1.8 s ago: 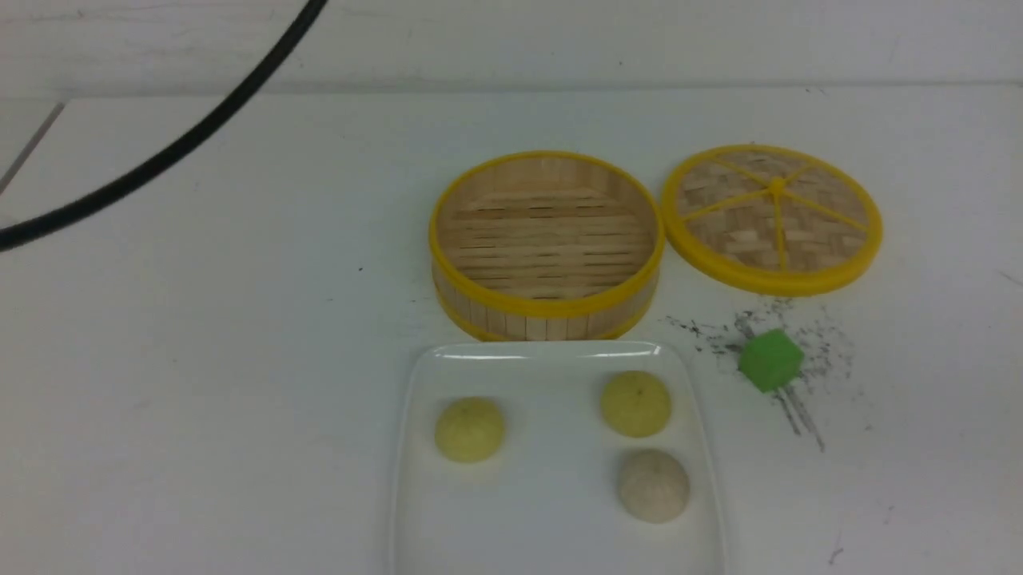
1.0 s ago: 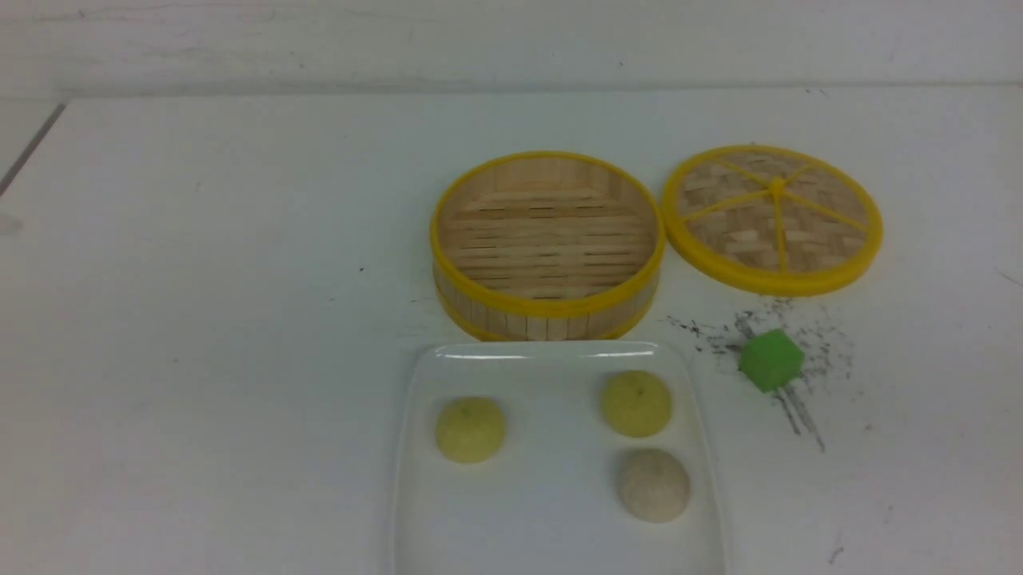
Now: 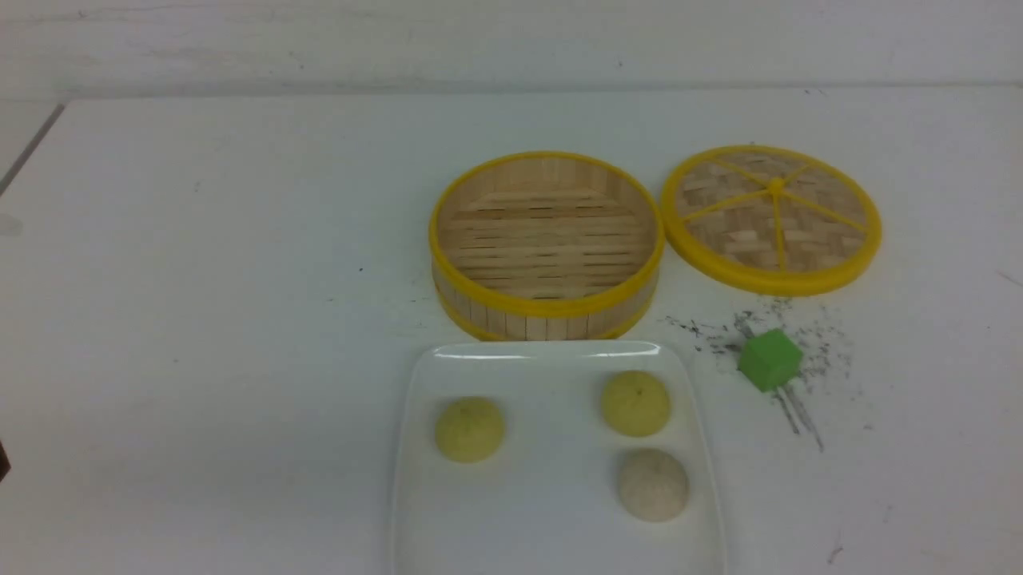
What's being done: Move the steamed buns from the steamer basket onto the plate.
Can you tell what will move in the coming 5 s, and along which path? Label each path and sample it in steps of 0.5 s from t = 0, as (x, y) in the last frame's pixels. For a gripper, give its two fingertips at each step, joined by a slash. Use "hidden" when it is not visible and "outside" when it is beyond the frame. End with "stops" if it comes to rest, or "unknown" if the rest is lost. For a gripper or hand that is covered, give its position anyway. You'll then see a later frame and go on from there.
robot's left gripper: outside outside outside outside (14, 405)/(72, 411) (41, 507)/(97, 504) outside outside outside outside outside

